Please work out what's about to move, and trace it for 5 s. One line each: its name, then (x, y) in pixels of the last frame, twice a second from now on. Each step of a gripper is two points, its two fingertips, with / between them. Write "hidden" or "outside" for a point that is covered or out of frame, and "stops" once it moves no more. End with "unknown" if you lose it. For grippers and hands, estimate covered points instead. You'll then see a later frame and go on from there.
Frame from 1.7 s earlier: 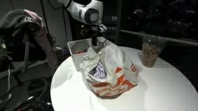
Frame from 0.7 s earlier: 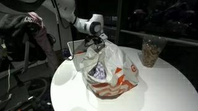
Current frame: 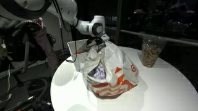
black bowl: hidden hidden hidden (97, 41) (94, 32) (92, 36) (94, 49) (97, 54) (100, 59) (105, 61) (105, 60)
gripper: (101, 57)/(101, 56) (101, 55)/(101, 55) (101, 53)/(101, 53) (98, 43)/(98, 43) (94, 34)/(94, 34) (91, 36)/(92, 36) (86, 50)/(87, 50) (77, 57)/(77, 57) (92, 68)/(92, 67) (107, 65)/(108, 63) (98, 61)/(101, 56)

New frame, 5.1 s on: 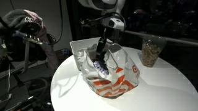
plush carrot with green leaves: hidden hidden hidden hidden hidden hidden hidden (91, 32) (93, 38) (97, 47) (99, 53)
gripper: (98, 58)/(100, 53) (91, 43)/(90, 37) (85, 42)/(83, 37) (86, 51)/(83, 47) (85, 57)/(82, 53) (85, 57)/(83, 55) (86, 51)/(85, 50) (90, 34)/(89, 34) (94, 25)/(94, 24) (99, 36)/(98, 35) (98, 54)/(97, 53)

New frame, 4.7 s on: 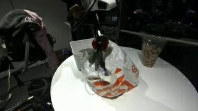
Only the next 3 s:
plush carrot with green leaves: (99, 51) (100, 55) (100, 58) (101, 61) (101, 63) stops
gripper: (100, 46)/(100, 45) (94, 56)/(94, 55) (99, 56)/(98, 55) (107, 55)/(103, 49) (101, 48)/(96, 42) (83, 43)/(81, 39) (81, 42)/(79, 38)

